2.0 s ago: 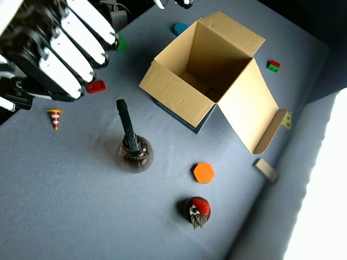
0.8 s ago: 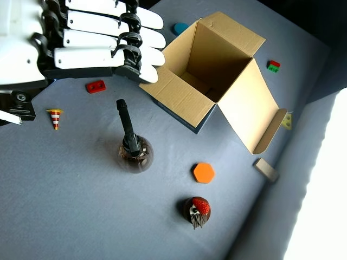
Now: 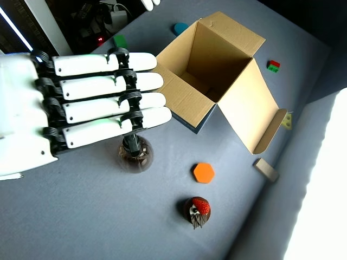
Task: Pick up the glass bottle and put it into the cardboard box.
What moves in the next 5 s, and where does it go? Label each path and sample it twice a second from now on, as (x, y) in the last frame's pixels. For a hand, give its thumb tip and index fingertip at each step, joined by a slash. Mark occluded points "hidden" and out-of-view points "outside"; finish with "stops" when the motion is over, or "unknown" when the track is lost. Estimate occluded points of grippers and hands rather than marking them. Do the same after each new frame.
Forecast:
left robot hand: (84, 73)/(157, 61) (91, 107)/(163, 90) (96, 116)/(168, 100) (101, 125)/(173, 109) (106, 133)/(177, 118) (110, 137)/(179, 123) (111, 140)/(179, 126) (110, 142)/(178, 129) (112, 141)/(177, 128) (119, 138)/(136, 133) (120, 138)/(139, 132)
right robot hand: (98, 0)/(150, 10) (86, 17)/(138, 36) (88, 26)/(138, 43) (90, 34)/(139, 50) (91, 41)/(139, 57) (93, 45)/(140, 62) (101, 49)/(147, 65) (111, 52)/(154, 62) (117, 53)/(157, 58) stops

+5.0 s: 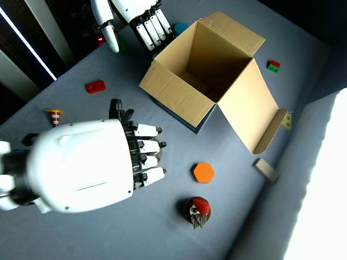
glass spray bottle with black nozzle: (136, 144) (145, 134) (152, 110) (169, 76) (189, 59) (198, 50) (207, 41) (212, 43) (214, 53) (215, 60) (215, 61)
left robot hand: (120, 138)/(139, 132) (120, 124)/(145, 117) (121, 93)/(150, 86) (141, 48)/(170, 44) (170, 25)/(197, 21) (183, 20)/(208, 15) (196, 15)/(219, 10) (203, 21)/(225, 15) (205, 35)/(226, 28) (206, 42)/(226, 35) (203, 44)/(228, 33)

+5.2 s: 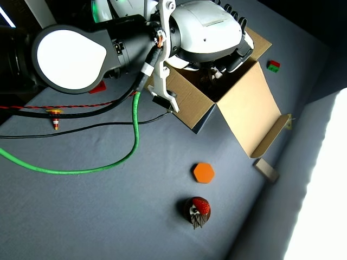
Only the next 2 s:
left robot hand: (201, 44)/(229, 31) (179, 27)/(230, 18) (143, 35)/(201, 53) (108, 65)/(146, 115) (106, 66)/(128, 109)
right robot hand: (115, 51)/(156, 58) (101, 45)/(148, 58) (86, 35)/(140, 55) (77, 20)/(135, 45) (77, 11)/(134, 38)

